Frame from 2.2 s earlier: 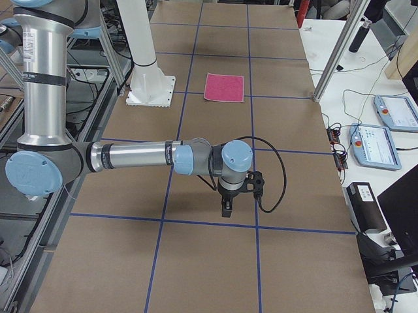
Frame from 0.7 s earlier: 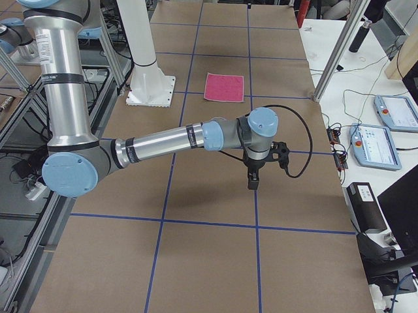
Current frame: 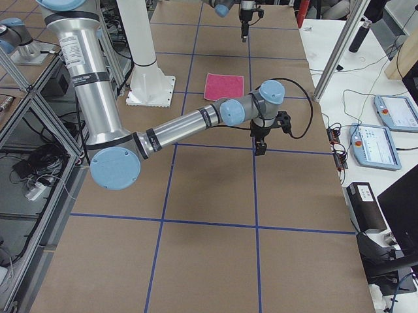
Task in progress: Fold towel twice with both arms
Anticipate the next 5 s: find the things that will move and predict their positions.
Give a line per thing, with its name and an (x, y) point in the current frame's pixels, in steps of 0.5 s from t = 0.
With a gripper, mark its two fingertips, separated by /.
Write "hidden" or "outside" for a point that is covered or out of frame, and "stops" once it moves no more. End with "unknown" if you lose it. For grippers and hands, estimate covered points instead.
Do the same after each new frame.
robot's left gripper: (240, 39)/(241, 43) (227, 59)/(231, 63) (218, 66)/(222, 70) (211, 69)/(214, 74) (209, 72)/(211, 76) (209, 73)/(211, 76) (208, 73)/(210, 76) stops
robot's right gripper: (252, 135)/(256, 153) (245, 113)/(245, 129) (238, 97)/(235, 112) (235, 92)/(232, 107) (234, 91)/(231, 106) (234, 91)/(231, 106) (234, 90)/(230, 105) (233, 90)/(230, 105) (233, 90)/(230, 105) (228, 90)/(225, 105) (221, 88)/(218, 102)

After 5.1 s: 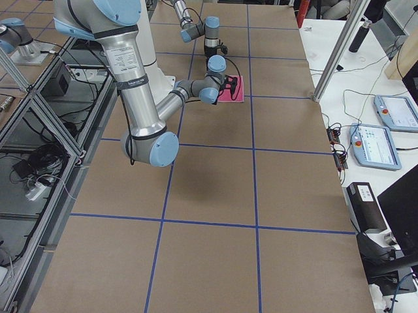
robot's left gripper: (207, 75)/(207, 75) (208, 75)/(208, 75) (208, 75)/(208, 75) (208, 75)/(208, 75) (208, 75)/(208, 75) (208, 75)/(208, 75) (208, 74)/(208, 74) (211, 73)/(211, 73) (216, 71)/(216, 71) (221, 71)/(221, 71) (226, 72)/(226, 72)
robot's right gripper: (219, 88)/(216, 102) (211, 86)/(208, 100) (209, 90)/(206, 102) (208, 91)/(205, 102) (207, 92)/(205, 101) (207, 94)/(205, 99) (206, 96)/(206, 96) (209, 92)/(209, 92) (216, 90)/(216, 90) (223, 89)/(223, 89) (228, 90)/(228, 91)

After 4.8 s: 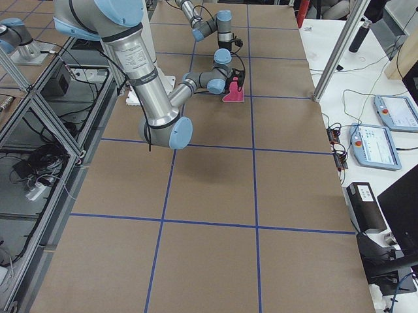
robot's left gripper: (224, 72)/(224, 72) (228, 72)/(228, 72) (230, 71)/(230, 71) (230, 72)/(230, 72) (230, 71)/(230, 72) (230, 72)/(230, 72) (229, 71)/(230, 72) (228, 68)/(233, 72) (228, 70)/(234, 74) (228, 72)/(235, 76) (228, 76)/(235, 80)
robot's right gripper: (227, 90)/(227, 90) (230, 92)/(230, 92) (232, 94)/(232, 94) (236, 94)/(236, 95) (236, 96)/(236, 96) (237, 94)/(237, 94) (237, 92)/(236, 95) (241, 86)/(237, 98) (247, 87)/(242, 101) (251, 90)/(246, 103) (253, 92)/(248, 105)

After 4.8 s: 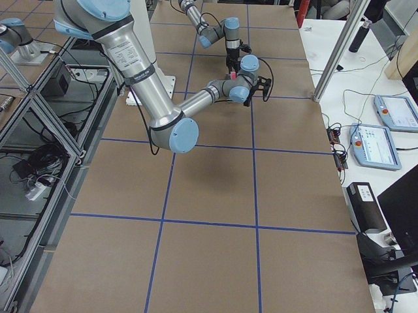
robot's left gripper: (228, 75)/(235, 79) (228, 77)/(235, 81) (231, 79)/(238, 83) (237, 80)/(244, 83) (244, 79)/(251, 83) (251, 73)/(259, 76) (256, 59)/(264, 61) (255, 56)/(263, 59) stops
robot's right gripper: (252, 91)/(248, 105) (253, 92)/(248, 106) (253, 93)/(249, 107) (253, 93)/(249, 107) (253, 92)/(249, 106) (246, 91)/(241, 104) (237, 89)/(230, 101) (231, 90)/(225, 101) (229, 93)/(225, 100) (230, 96)/(230, 96) (223, 86)/(223, 86)

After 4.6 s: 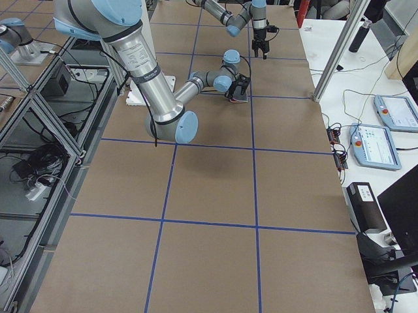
pink and grey towel: (236, 87) (227, 84) (218, 82) (209, 79) stops
robot's left gripper: (254, 57)/(262, 59) (256, 55)/(264, 57) (257, 53)/(264, 55) (256, 53)/(263, 55) (255, 52)/(263, 55) (244, 46)/(251, 48) (219, 48)/(227, 50) (194, 58)/(201, 61) (187, 67)/(193, 71) (187, 70)/(193, 74) (186, 72)/(191, 76)
robot's right gripper: (230, 96)/(230, 96) (220, 84)/(220, 84) (199, 70)/(199, 70) (197, 62)/(196, 67) (212, 59)/(208, 71) (235, 73)/(230, 86) (242, 88)/(239, 102) stops

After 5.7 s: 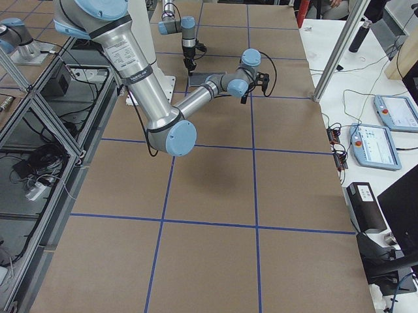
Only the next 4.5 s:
pink and grey towel: (208, 79) (212, 78) (215, 78) (219, 77) (222, 76) stops
robot's left gripper: (188, 74)/(189, 75) (188, 74)/(188, 74) (203, 70)/(204, 70) (222, 69)/(222, 69) (227, 72)/(227, 72) (229, 64)/(237, 66) (239, 51)/(248, 53) (250, 31)/(256, 36) (256, 9)/(258, 17) outside/(250, 2)
robot's right gripper: (245, 87)/(242, 101) (244, 88)/(242, 102) (244, 87)/(242, 101) (244, 87)/(242, 101) (244, 87)/(241, 101) (244, 87)/(241, 101) (246, 89)/(244, 103) (255, 103)/(255, 117) (263, 136)/(268, 151) (260, 164)/(263, 184)

